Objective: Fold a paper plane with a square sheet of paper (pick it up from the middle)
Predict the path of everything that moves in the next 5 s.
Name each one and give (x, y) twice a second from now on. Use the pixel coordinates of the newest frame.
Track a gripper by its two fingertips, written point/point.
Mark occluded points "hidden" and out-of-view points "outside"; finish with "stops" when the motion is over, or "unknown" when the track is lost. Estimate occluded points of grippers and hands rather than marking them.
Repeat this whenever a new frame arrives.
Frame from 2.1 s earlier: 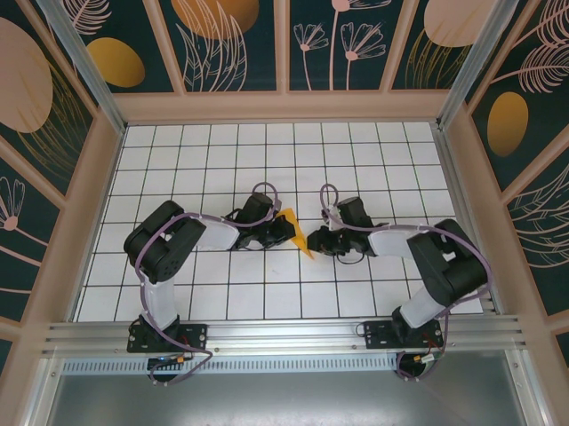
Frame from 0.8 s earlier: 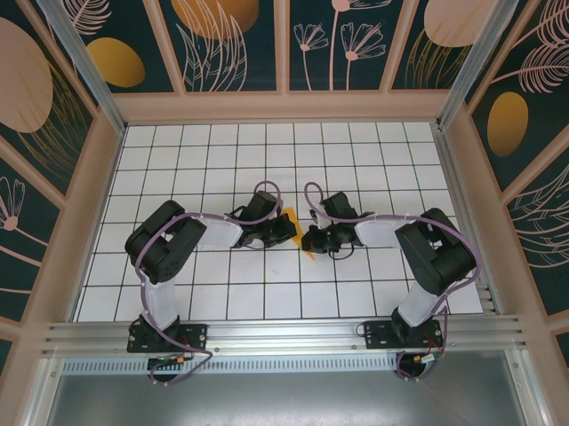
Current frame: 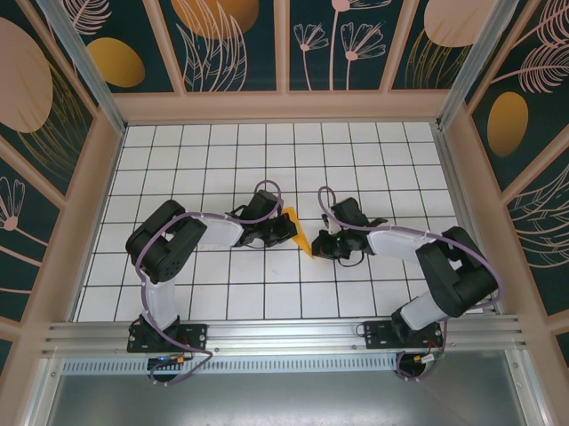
robot's right gripper: (313, 252)/(314, 252) (308, 254)/(309, 254) (312, 256)/(312, 256) (305, 244)/(306, 244) (304, 250)/(304, 250) (312, 258)/(313, 258) (306, 237)/(307, 237) (306, 244)/(306, 244) stops

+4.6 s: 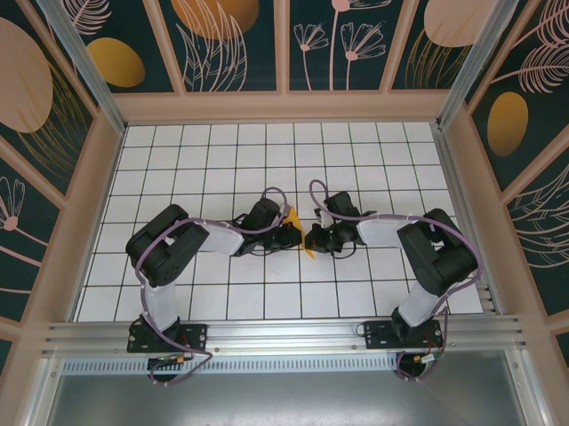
orange folded paper: (293, 226) (293, 226) (293, 226) (293, 226) (293, 226) (293, 226) (293, 227) (294, 229) (295, 229) (302, 224) (304, 228)
robot's left gripper: (301, 240)/(303, 240) (300, 239)/(301, 239) (285, 224)/(287, 223) (272, 213)/(274, 212) (261, 205)/(264, 204) (269, 221)/(281, 217) (283, 220)/(301, 215) (278, 225)/(295, 221) (281, 225)/(285, 224) (290, 213)/(290, 213) (296, 224)/(297, 224)
robot's right gripper: (306, 247)/(306, 247) (306, 248)/(307, 248) (306, 248)/(307, 248) (306, 248)/(307, 248) (306, 247)/(306, 247) (309, 212)/(323, 214) (337, 210)/(357, 217) (338, 211)/(359, 218) (338, 212)/(359, 220) (330, 210)/(352, 218) (311, 231)/(321, 233)

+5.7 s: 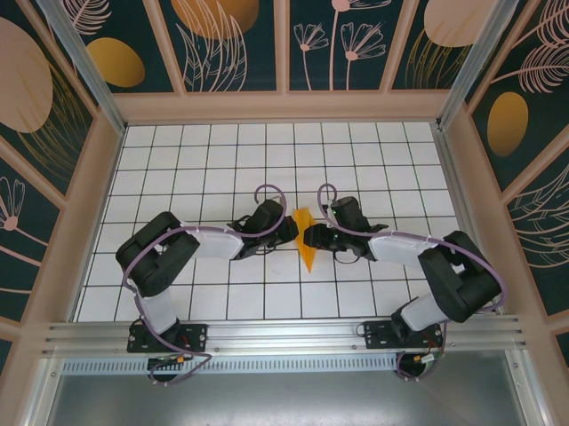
orange folded paper: (306, 236) (307, 237) (308, 239) (307, 236) (307, 228) (306, 220) (304, 206) (300, 190) (299, 178) stops
robot's left gripper: (295, 229)/(296, 229) (295, 231)/(295, 231) (298, 231)/(298, 231) (292, 231)/(297, 229) (249, 225)/(269, 215) (240, 233)/(265, 220) (239, 233)/(265, 220) (232, 232)/(258, 218) (229, 236)/(255, 222) (228, 236)/(254, 222) (199, 198)/(227, 184)
robot's right gripper: (305, 238)/(314, 240) (300, 241)/(313, 243) (303, 246)/(314, 247) (310, 244)/(310, 244) (311, 222)/(311, 222) (307, 221)/(311, 222) (306, 223)/(310, 223) (302, 198)/(303, 198) (300, 184)/(301, 184) (298, 185)/(302, 185) (295, 157)/(318, 161)

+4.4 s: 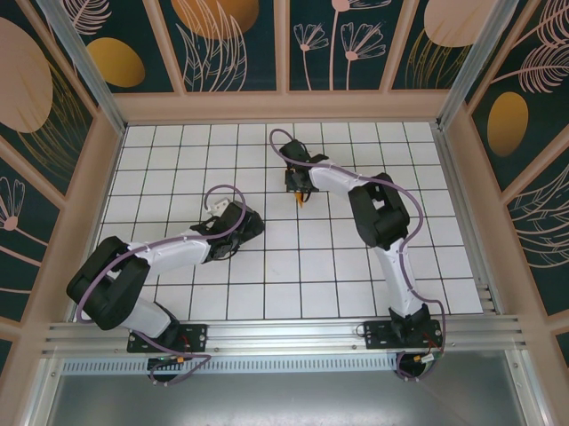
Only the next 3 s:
robot's left gripper: (229, 236)/(254, 222) (209, 206)/(236, 192) (147, 202)/(179, 186) (135, 213)/(166, 200) (147, 200)/(179, 193) stops
robot's right gripper: (299, 186)/(301, 186) (291, 169)/(311, 171) (371, 154)/(401, 167) (416, 193)/(443, 211) (409, 193)/(438, 207) (390, 189)/(420, 195) (386, 191)/(416, 197)

